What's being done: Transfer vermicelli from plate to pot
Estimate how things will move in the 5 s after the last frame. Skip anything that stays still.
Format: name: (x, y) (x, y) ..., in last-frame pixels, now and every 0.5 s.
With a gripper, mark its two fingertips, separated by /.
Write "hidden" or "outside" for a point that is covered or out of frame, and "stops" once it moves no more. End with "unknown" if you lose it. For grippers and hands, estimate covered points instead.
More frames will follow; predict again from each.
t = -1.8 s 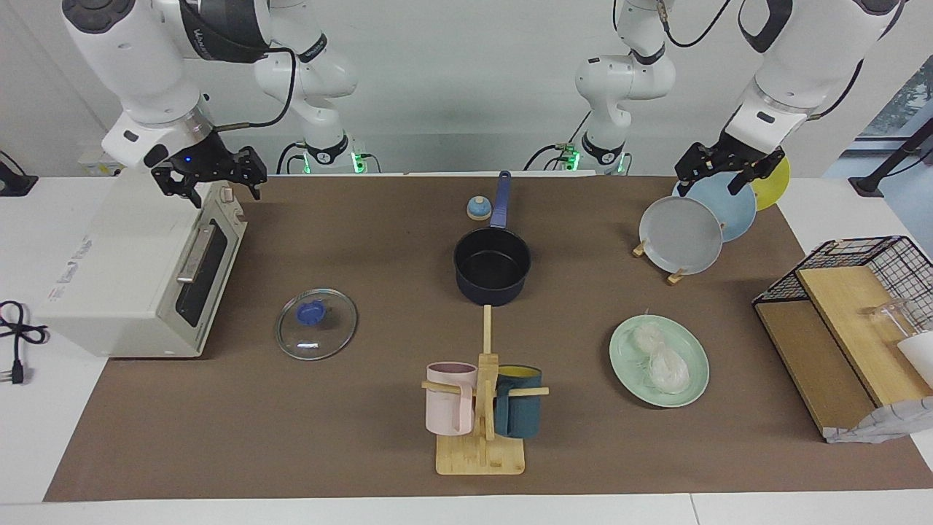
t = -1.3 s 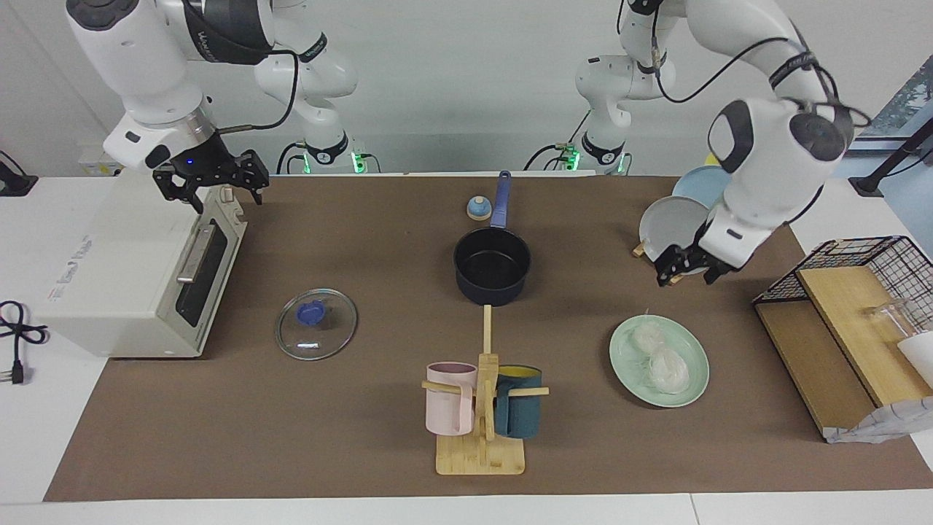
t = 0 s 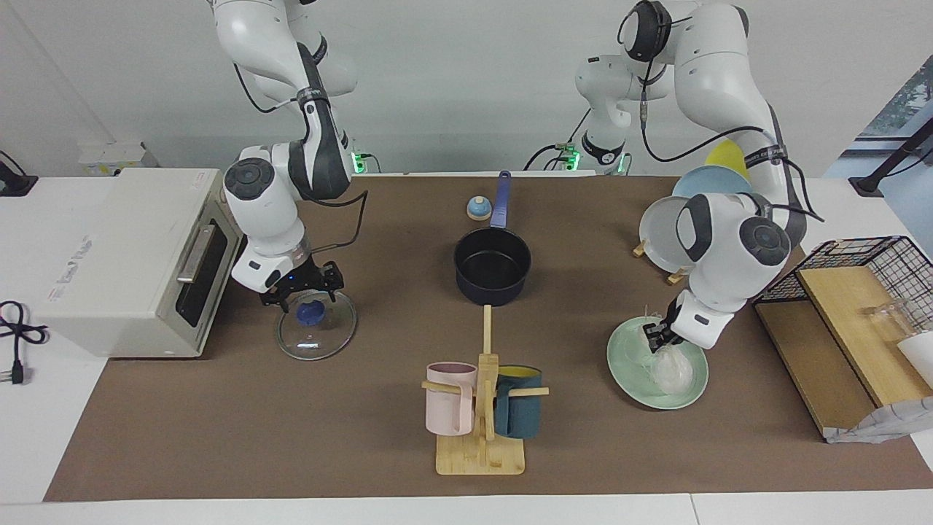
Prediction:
white vermicelli bundle: (665, 362) (614, 255) (504, 238) (503, 264) stops
glass lid with blue knob: (316, 324) (316, 324) (316, 324) (315, 324) (315, 325) (324, 319) (387, 289) (441, 265) (479, 251) (487, 253) (490, 255)
robot's left gripper: (655, 349)/(667, 347) (597, 237)/(608, 235) (493, 227)/(504, 225) (495, 259)/(504, 257) (486, 266)/(504, 262) (546, 229)/(588, 225) (656, 233)/(702, 232) (662, 233)/(708, 231) (679, 224)/(725, 220) (674, 213)/(719, 210) (686, 210)/(732, 207)
robot's right gripper: (291, 309)/(334, 299) (292, 314)/(332, 304) (294, 319)/(332, 308) (296, 319)/(328, 311) (298, 320)/(327, 312) (304, 315)/(333, 306) (365, 282)/(396, 275) (435, 251)/(465, 249) (471, 238)/(499, 238) stops

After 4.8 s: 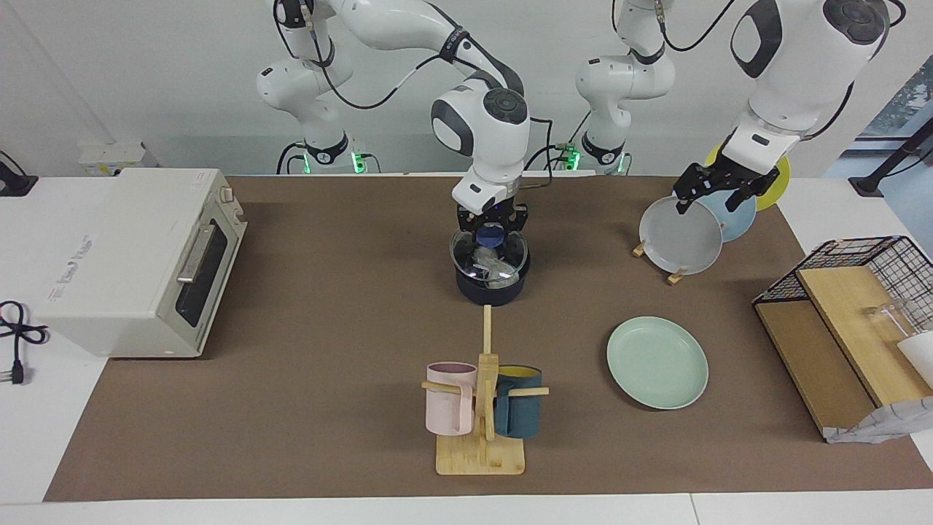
robot's right gripper: (476, 240)/(503, 240) (478, 242)/(505, 241) (480, 244)/(507, 243) (480, 244)/(507, 243) (481, 244)/(509, 243) (482, 244)/(509, 243) (471, 247)/(511, 247) (421, 244)/(467, 243) (305, 211)/(359, 207) (231, 212)/(287, 206) (212, 216)/(267, 210)

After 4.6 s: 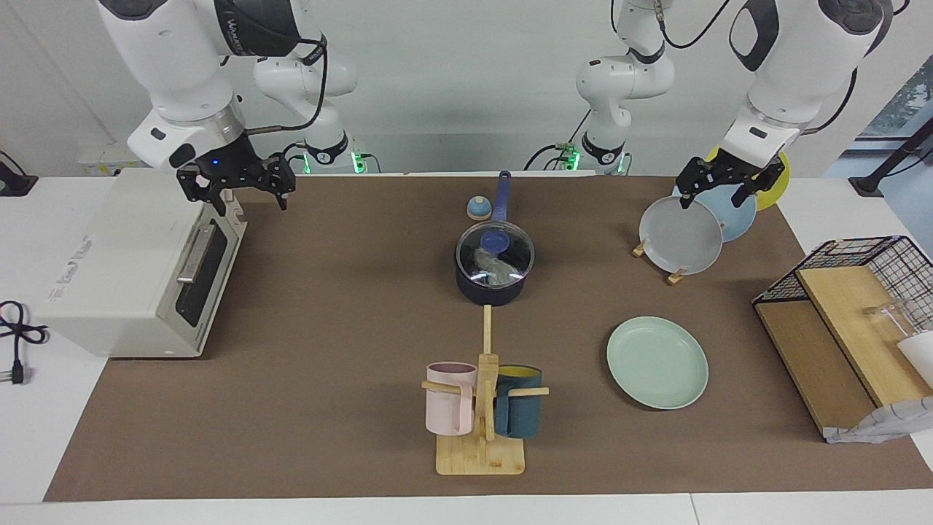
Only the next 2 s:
robot's right gripper: (229, 213)/(284, 207) (212, 215)/(267, 209) (216, 199)/(269, 194) (207, 200)/(260, 195) (202, 201)/(256, 196)

